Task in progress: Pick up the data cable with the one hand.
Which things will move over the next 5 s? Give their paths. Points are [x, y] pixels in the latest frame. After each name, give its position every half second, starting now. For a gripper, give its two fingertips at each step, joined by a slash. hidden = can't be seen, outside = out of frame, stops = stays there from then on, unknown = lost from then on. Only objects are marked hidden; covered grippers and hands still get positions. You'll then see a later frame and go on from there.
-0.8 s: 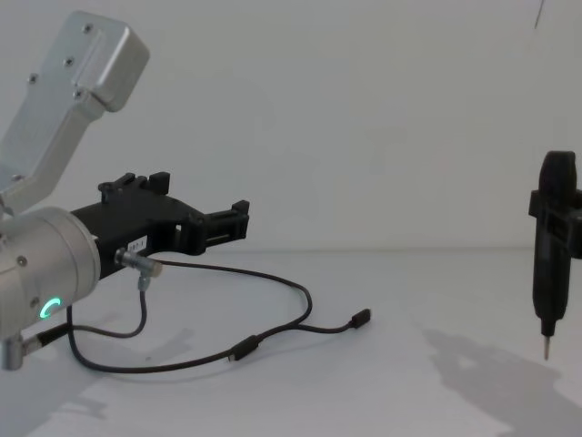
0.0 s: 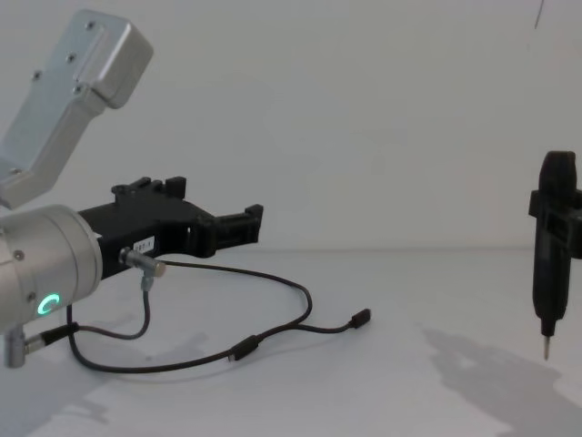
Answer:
black data cable: [209, 311] [209, 311] [209, 311] [209, 311] [209, 311] [209, 311] [209, 311] [212, 308] [216, 301] [220, 295] [231, 287]
left gripper: [257, 218]/[179, 187] [272, 257]/[202, 228] [273, 297]/[212, 268] [273, 332]/[218, 299] [285, 349]/[233, 313] [293, 343]/[250, 315] [288, 334]/[267, 320] [289, 317]/[279, 308] [295, 291]/[287, 283] [302, 265]/[296, 259] [310, 241]/[303, 235]

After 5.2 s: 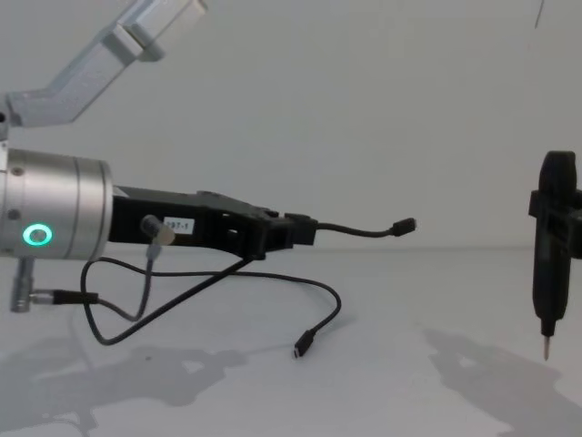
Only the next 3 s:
black data cable: [236, 284] [226, 283] stops
black tester screwdriver: [553, 248] [548, 243] [497, 213] [483, 182] [469, 151] [456, 125] [449, 114]
left gripper: [313, 232]/[306, 226] [294, 228]/[288, 221] [288, 227]/[283, 220] stops
right gripper: [535, 204]/[558, 200] [530, 198]/[555, 196] [483, 171]/[508, 169] [470, 141]/[495, 141] [457, 111]/[481, 113] [445, 84]/[469, 88] [439, 72]/[463, 76]

